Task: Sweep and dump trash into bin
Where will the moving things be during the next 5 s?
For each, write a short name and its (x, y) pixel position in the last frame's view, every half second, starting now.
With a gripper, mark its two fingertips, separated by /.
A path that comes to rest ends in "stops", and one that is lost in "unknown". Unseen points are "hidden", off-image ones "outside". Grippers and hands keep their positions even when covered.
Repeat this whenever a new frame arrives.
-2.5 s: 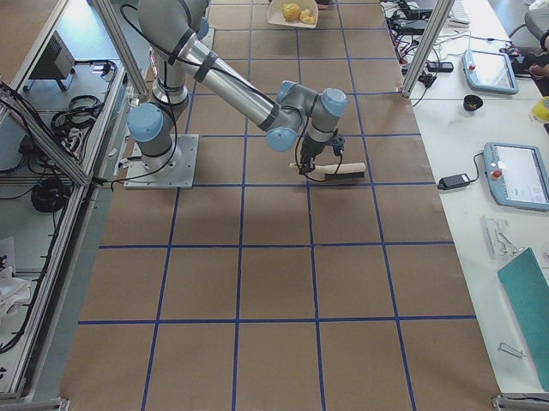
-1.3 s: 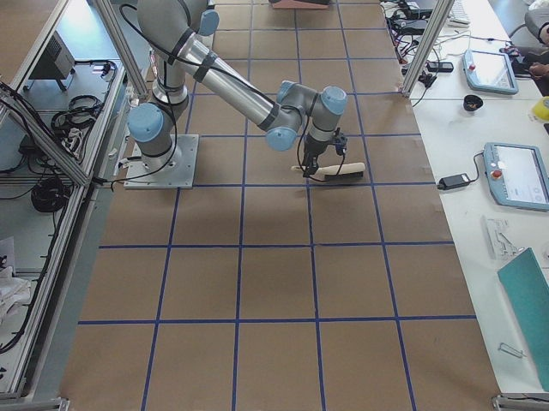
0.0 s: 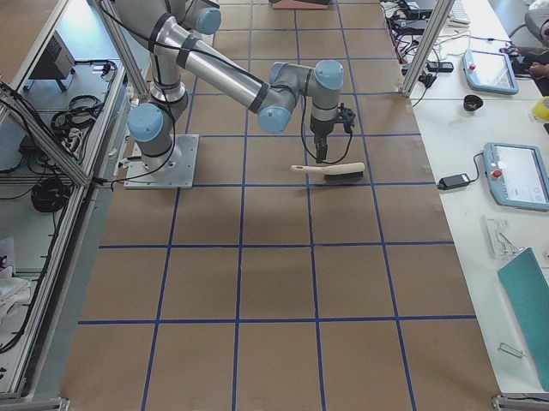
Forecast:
robot's right gripper: (317, 145)/(319, 164) (316, 127)/(317, 147) (315, 106)/(318, 126) (315, 90)/(319, 110) (312, 79)/(317, 97) (310, 71)/(315, 89) (308, 69)/(313, 87) (304, 61)/(309, 79) (303, 60)/(308, 78) stops

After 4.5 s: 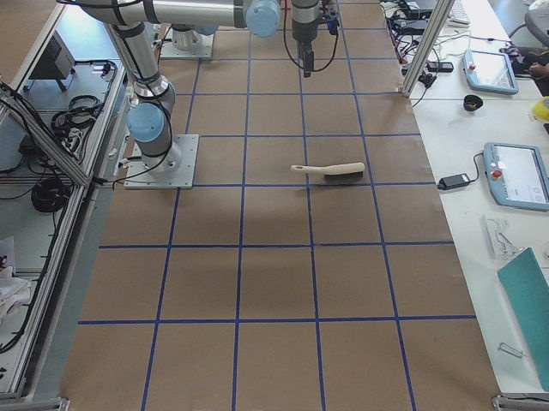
beige dustpan: hidden hidden hidden hidden hidden hidden (337, 10) (336, 16) (335, 27) (334, 37) (331, 40)
robot's left gripper: outside outside outside outside outside outside outside outside (338, 1)/(344, 2) (332, 10)/(338, 10) (324, 11)/(330, 12)

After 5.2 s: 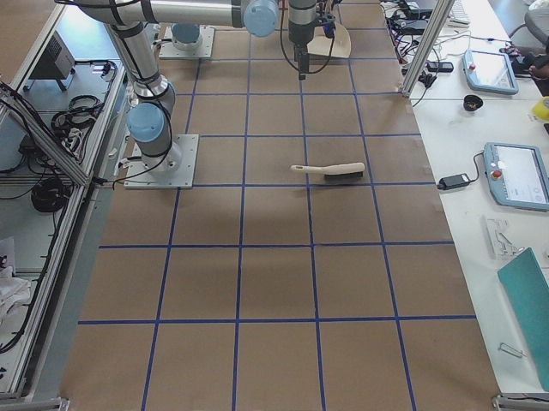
robot's left gripper: (324, 12)/(330, 13) (327, 15)/(333, 15) (324, 18)/(330, 19) (319, 19)/(325, 20) (321, 20)/(327, 20) (322, 21)/(328, 21) (321, 22)/(327, 22) (318, 22)/(324, 23) (315, 19)/(331, 20) (316, 13)/(333, 13) (313, 2)/(331, 2)

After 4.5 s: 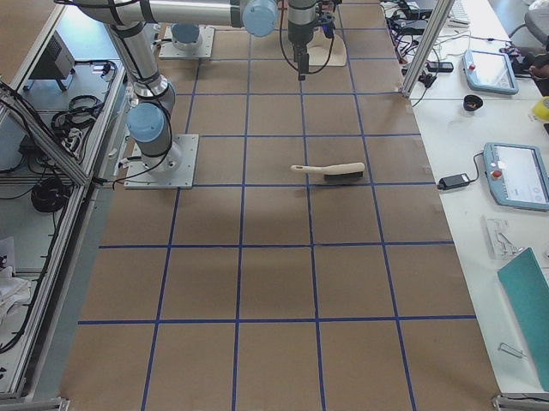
robot's left gripper: (316, 14)/(333, 14) (313, 2)/(331, 2) outside outside outside outside outside outside outside stops

